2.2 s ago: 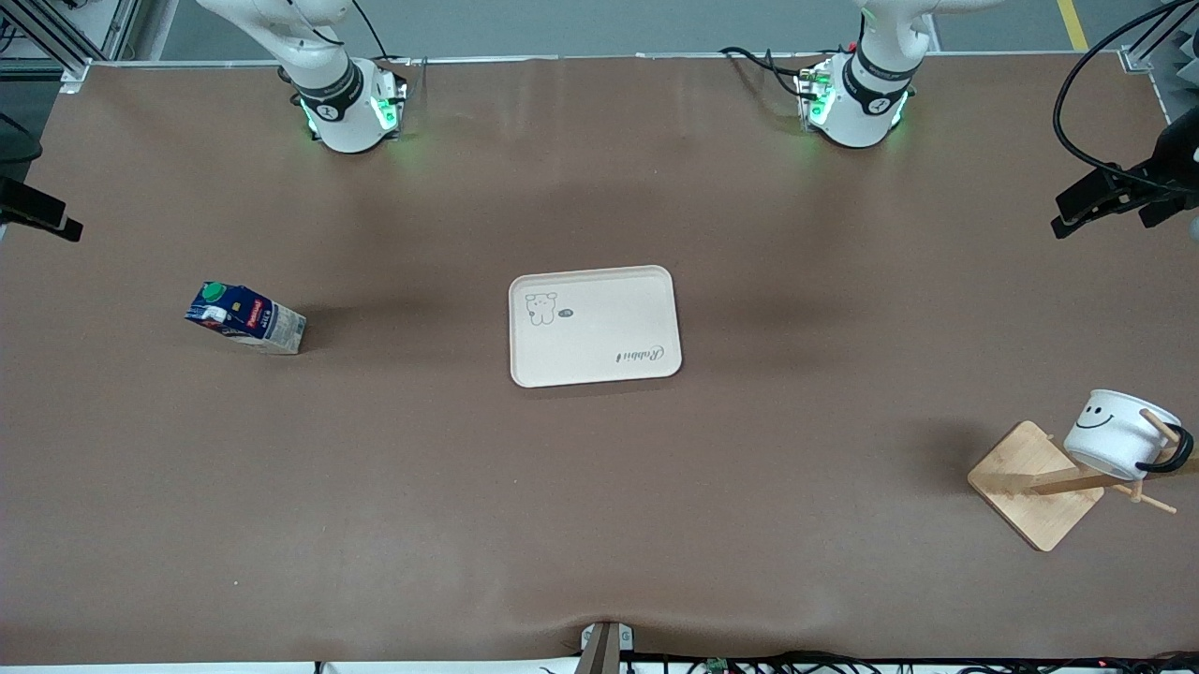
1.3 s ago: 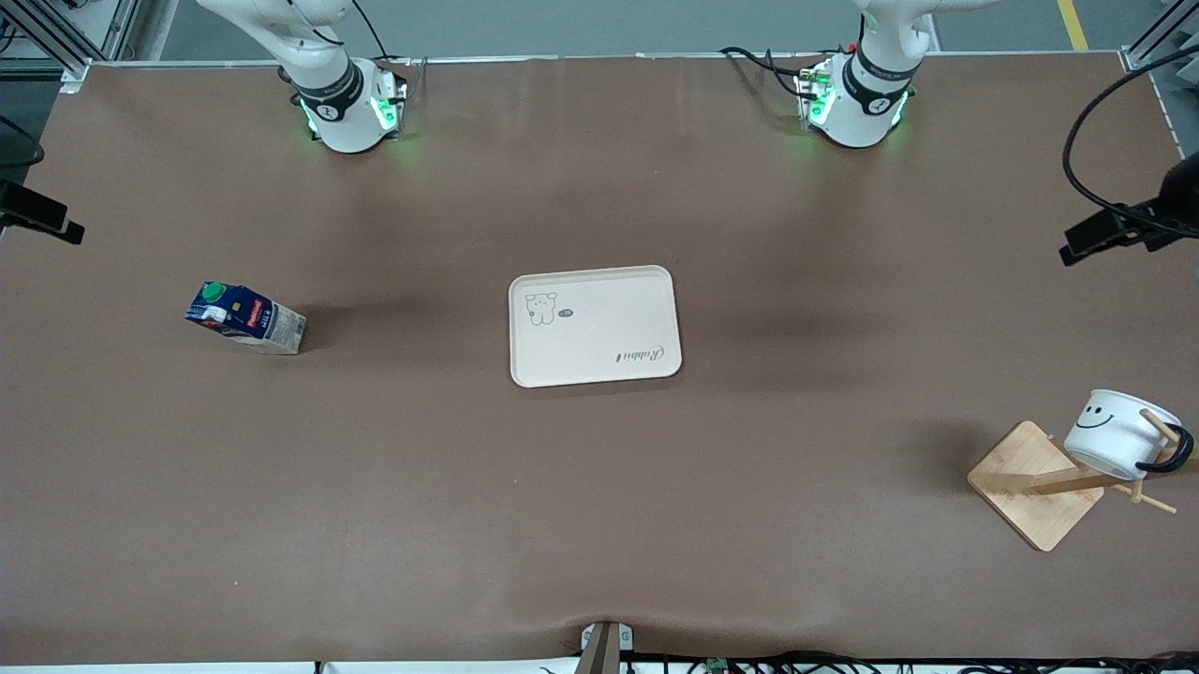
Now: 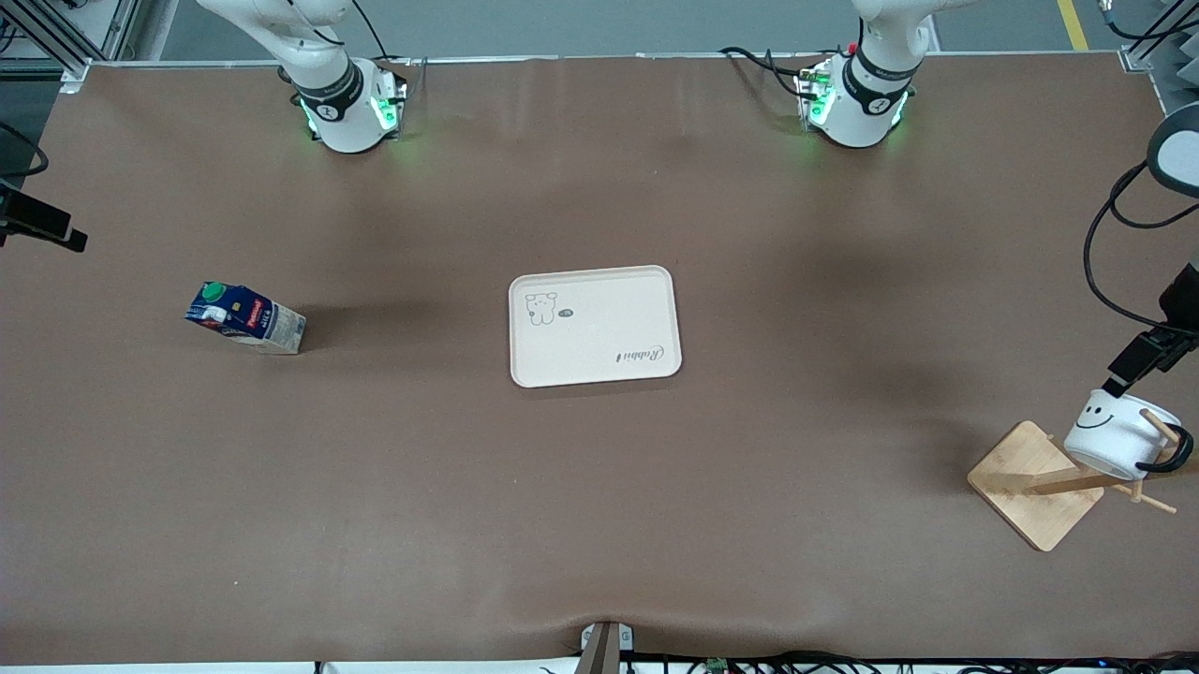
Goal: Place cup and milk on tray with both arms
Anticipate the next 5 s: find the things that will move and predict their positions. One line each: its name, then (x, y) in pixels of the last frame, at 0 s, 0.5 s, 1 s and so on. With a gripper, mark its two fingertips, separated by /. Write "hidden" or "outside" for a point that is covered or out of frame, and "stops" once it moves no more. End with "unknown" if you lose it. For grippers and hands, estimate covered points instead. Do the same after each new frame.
white smiley mug: (1124, 434) (1124, 434) (1124, 434) (1130, 429) (1131, 427) (1101, 407) (1003, 387) (887, 369) (749, 340) (653, 321) (639, 313)
robot's left gripper: (1113, 392)/(1156, 369) (1110, 414)/(1148, 392) (1105, 420)/(1137, 407) (1109, 419)/(1125, 414) (1107, 417)/(1112, 416) (1075, 390)/(1081, 390) (1019, 363)/(1024, 363) (879, 351)/(884, 350) (732, 326)/(737, 325) (633, 310)/(637, 308) (613, 302)/(617, 299)
robot's right gripper: (5, 239)/(81, 244) (5, 239)/(81, 244) (6, 239)/(81, 244) (8, 241)/(83, 245) (6, 241)/(82, 246) (8, 246)/(83, 250) (39, 277)/(109, 282) (80, 298)/(146, 300) (111, 312)/(173, 314) (114, 313)/(176, 314) (118, 304)/(179, 305)

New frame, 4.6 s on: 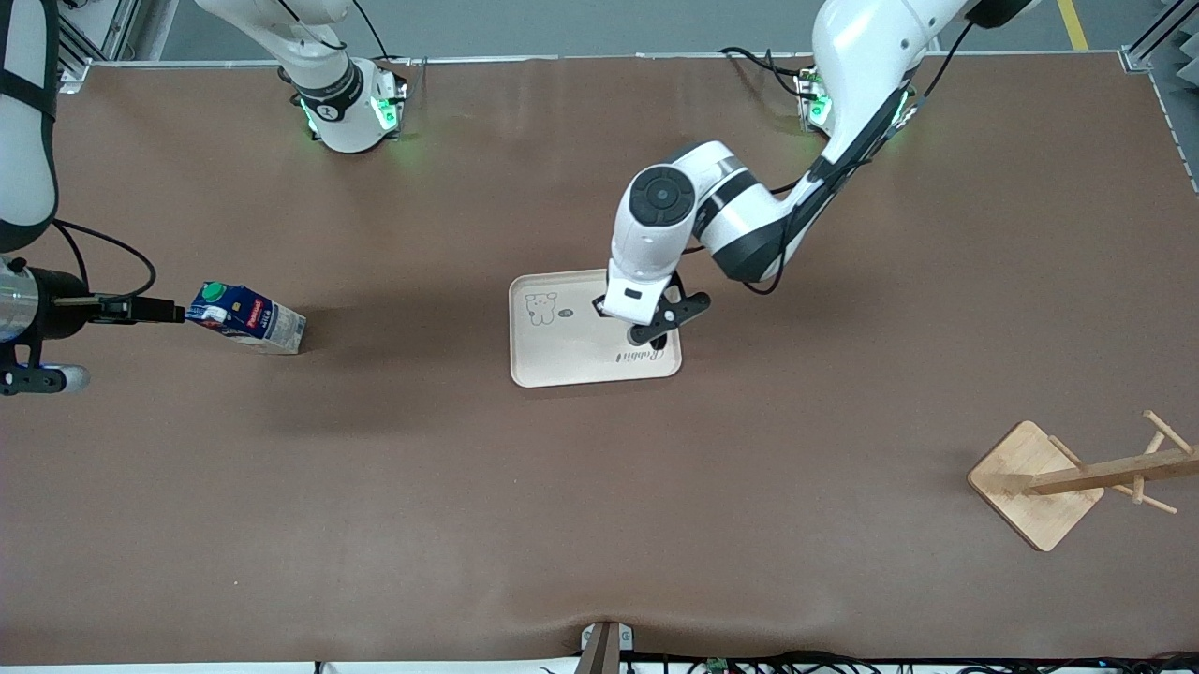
blue milk carton: (247, 318) (247, 318) (247, 318) (247, 318) (249, 318) (251, 318) (291, 305) (460, 264) (558, 286) (558, 292) (551, 295)
robot's left gripper: (624, 308)/(628, 306) (612, 300)/(616, 297) (623, 305)/(627, 302) (612, 313)/(635, 299) (629, 333)/(676, 300) (753, 366)/(806, 329) (933, 365)/(994, 331) (1014, 352)/(1082, 321) (1053, 327)/(1131, 304) (1059, 271)/(1137, 258) (1015, 228)/(1093, 218)
robot's right gripper: (118, 313)/(180, 314) (115, 303)/(176, 304) (138, 307)/(194, 311) (162, 312)/(218, 315) (178, 290)/(234, 293) (207, 295)/(251, 300) (245, 283)/(286, 281) (430, 237)/(467, 234) (542, 256)/(575, 257) (534, 267)/(567, 271) (520, 276)/(575, 284)

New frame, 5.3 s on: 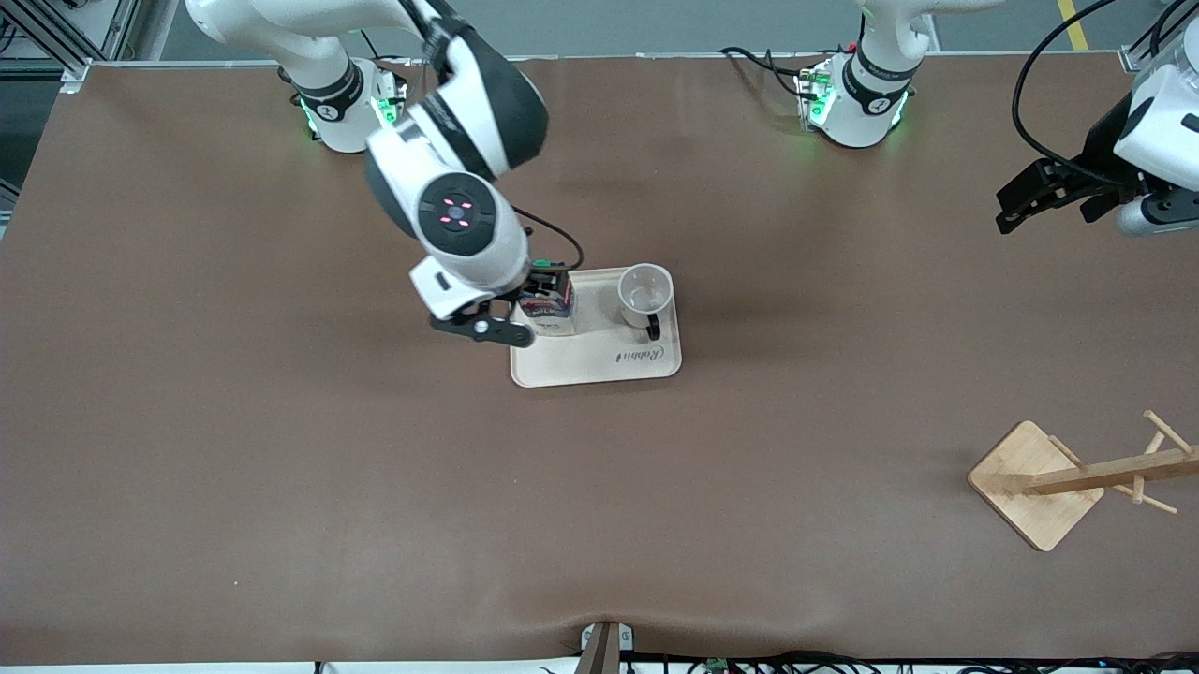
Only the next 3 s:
robot's left gripper: (1003, 227)/(1080, 217) (990, 228)/(1066, 215) (991, 230)/(1067, 217) (991, 230)/(1067, 218) (990, 234)/(1066, 222) (986, 243)/(1060, 231) (995, 246)/(1071, 233)
robot's right gripper: (486, 278)/(545, 290) (395, 274)/(464, 284) (306, 250)/(380, 248) (119, 265)/(196, 253) (75, 274)/(157, 267) (56, 291)/(128, 271) (78, 274)/(154, 269)

